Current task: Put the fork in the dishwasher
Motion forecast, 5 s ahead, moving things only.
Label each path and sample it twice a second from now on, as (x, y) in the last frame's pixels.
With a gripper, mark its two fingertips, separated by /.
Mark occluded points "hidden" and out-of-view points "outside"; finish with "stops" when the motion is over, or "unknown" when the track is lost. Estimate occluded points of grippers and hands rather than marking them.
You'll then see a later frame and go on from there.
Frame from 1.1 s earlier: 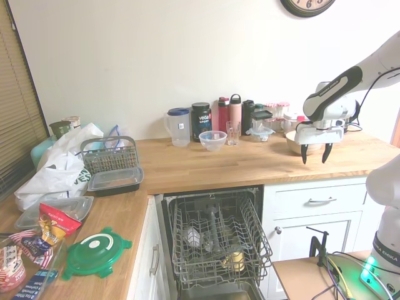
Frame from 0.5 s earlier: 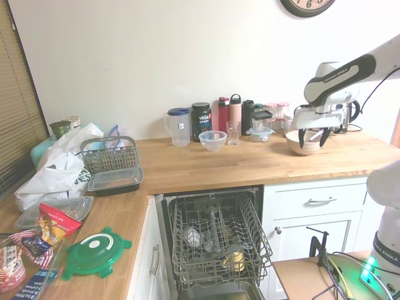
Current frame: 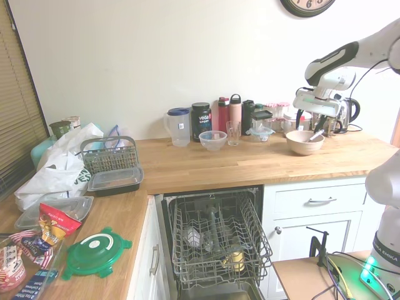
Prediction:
silver fork: (313, 137) (313, 137) (313, 137) (312, 138) (312, 137) (311, 134) (310, 130) (302, 141) (292, 154) (280, 171) (268, 189)
gripper: (314, 132)/(298, 128) (319, 138)/(303, 135) (320, 139)/(304, 138) (320, 140)/(306, 140) (316, 141)/(309, 141) (314, 140)/(312, 140) (312, 128)/(311, 128) (310, 109)/(309, 109) (289, 143)/(288, 143) (275, 159)/(275, 160) (260, 180)/(260, 180)

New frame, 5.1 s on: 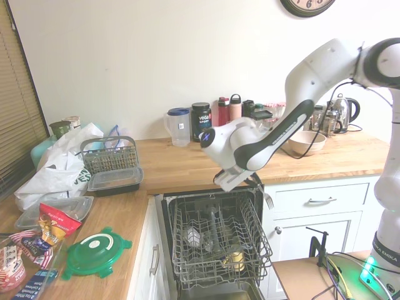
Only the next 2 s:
silver fork: (264, 194) (243, 211) (236, 223) (238, 222) (240, 220)
gripper: (257, 187)/(257, 187) (241, 208)/(241, 208) (235, 221)/(235, 221) (236, 220)/(236, 221) (239, 220)/(238, 220)

